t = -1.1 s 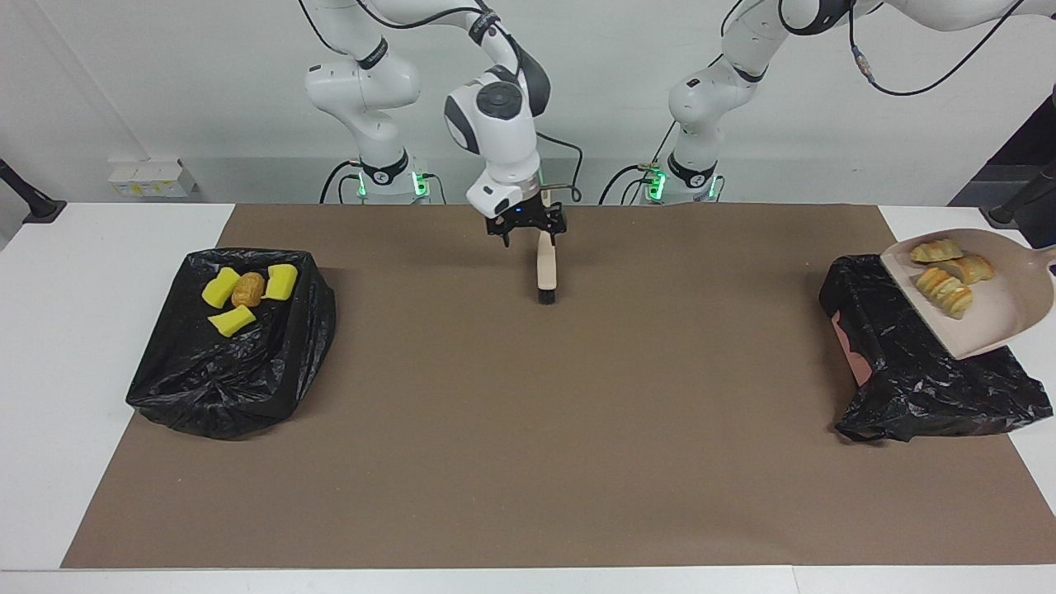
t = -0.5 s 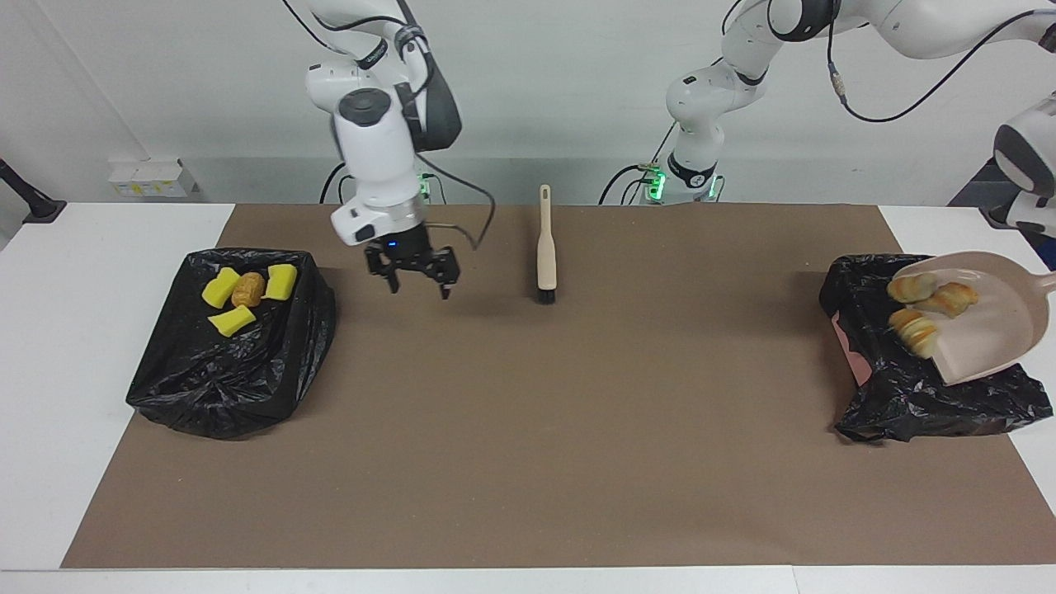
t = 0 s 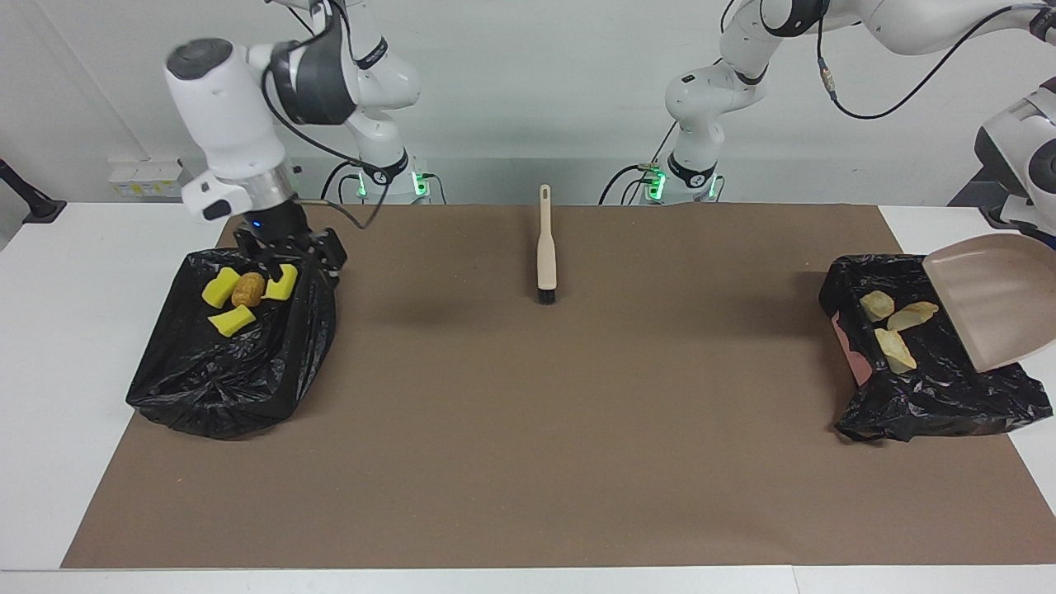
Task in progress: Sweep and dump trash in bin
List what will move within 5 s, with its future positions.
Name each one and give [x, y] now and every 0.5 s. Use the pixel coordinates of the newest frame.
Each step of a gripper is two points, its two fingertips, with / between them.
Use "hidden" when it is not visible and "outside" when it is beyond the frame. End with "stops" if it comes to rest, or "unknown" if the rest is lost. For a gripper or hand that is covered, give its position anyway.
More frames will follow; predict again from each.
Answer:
beige dustpan: [1003, 299] [969, 308] [936, 318] [855, 334] [755, 340] [667, 354] [614, 385] [593, 397] [576, 405] stops
robot's left gripper: outside outside [1050, 254]/outside [928, 273]/[945, 286] [797, 266]/[813, 275] [679, 273]/[696, 277] [610, 317]/[625, 319] [579, 326]/[594, 327] [554, 336]/[570, 335] [556, 340]/[600, 337] [637, 355]/[684, 349]
robot's right gripper: [280, 278]/[332, 284] [219, 211]/[276, 216] [221, 201]/[277, 207] [210, 164]/[269, 170] [216, 169]/[275, 174] stops

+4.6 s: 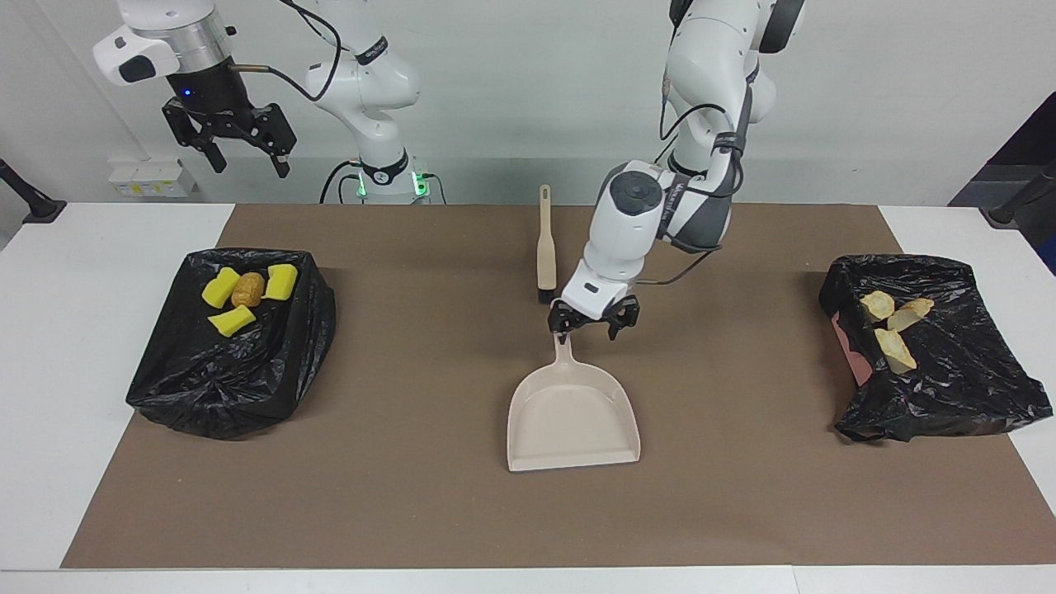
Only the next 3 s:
robot's left gripper: [564, 341]/[609, 338] [654, 355]/[703, 351] [752, 325]/[805, 327] [786, 268]/[841, 272] [797, 224]/[853, 227] [801, 216]/[858, 219] [798, 216]/[855, 219]

